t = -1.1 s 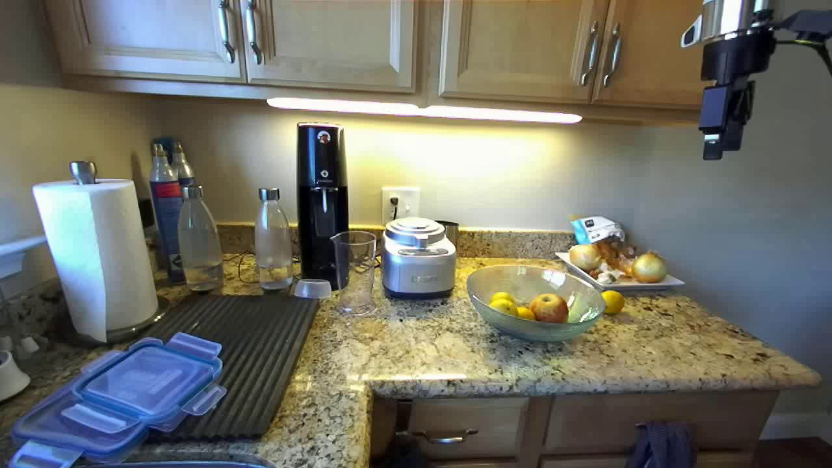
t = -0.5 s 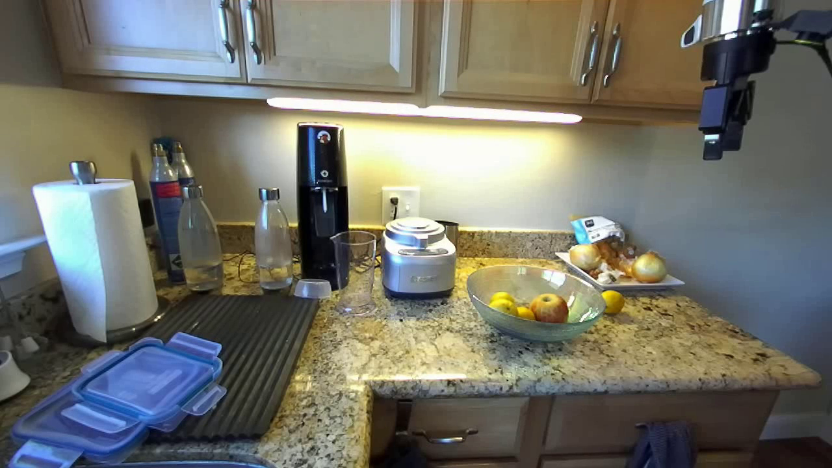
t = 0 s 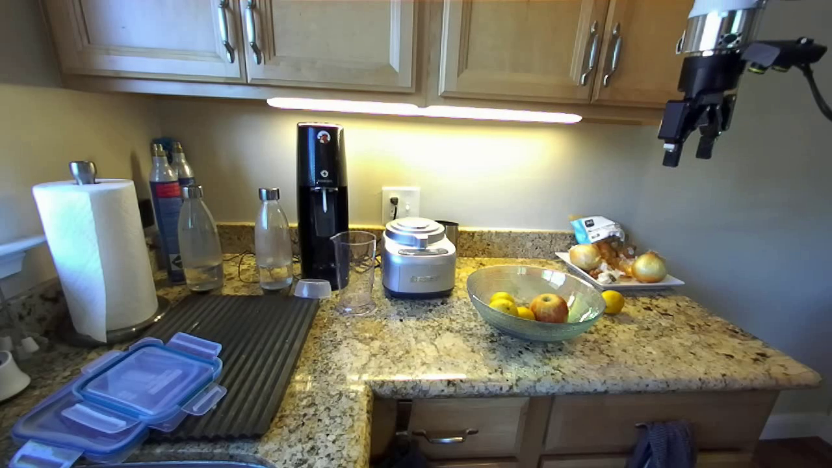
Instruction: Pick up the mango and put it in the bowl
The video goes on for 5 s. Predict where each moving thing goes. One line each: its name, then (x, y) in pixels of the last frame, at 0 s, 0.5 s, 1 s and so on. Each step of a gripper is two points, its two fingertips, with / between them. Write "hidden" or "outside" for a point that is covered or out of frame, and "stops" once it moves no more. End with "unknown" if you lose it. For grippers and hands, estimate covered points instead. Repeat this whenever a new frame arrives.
small yellow mango: (611, 302) (611, 302) (611, 302) (611, 302) (611, 302) (611, 302) (611, 302) (611, 302) (609, 297) (607, 292) (605, 286)
gripper: (700, 158)/(670, 166) (694, 194)/(652, 200) (694, 207)/(651, 212) (680, 221)/(635, 223) (662, 253)/(617, 247) (643, 275)/(605, 262) (635, 287)/(602, 270) (630, 301)/(599, 285) (627, 310)/(597, 294) (618, 310)/(600, 300) (616, 297)/(598, 289)

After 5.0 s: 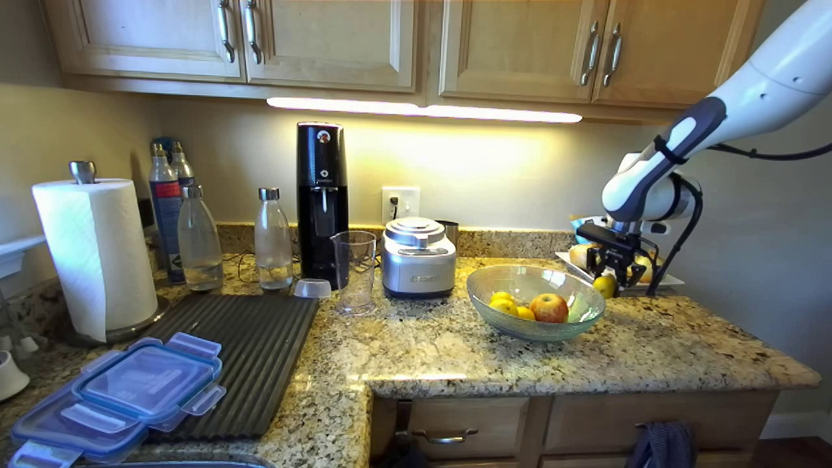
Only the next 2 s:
small yellow mango: (605, 286) (596, 250) (560, 249) (531, 274) (524, 292)
gripper: (616, 297)/(598, 289) (613, 253)/(592, 245) (565, 257)/(543, 249) (541, 282)/(519, 276) (541, 284)/(518, 278)

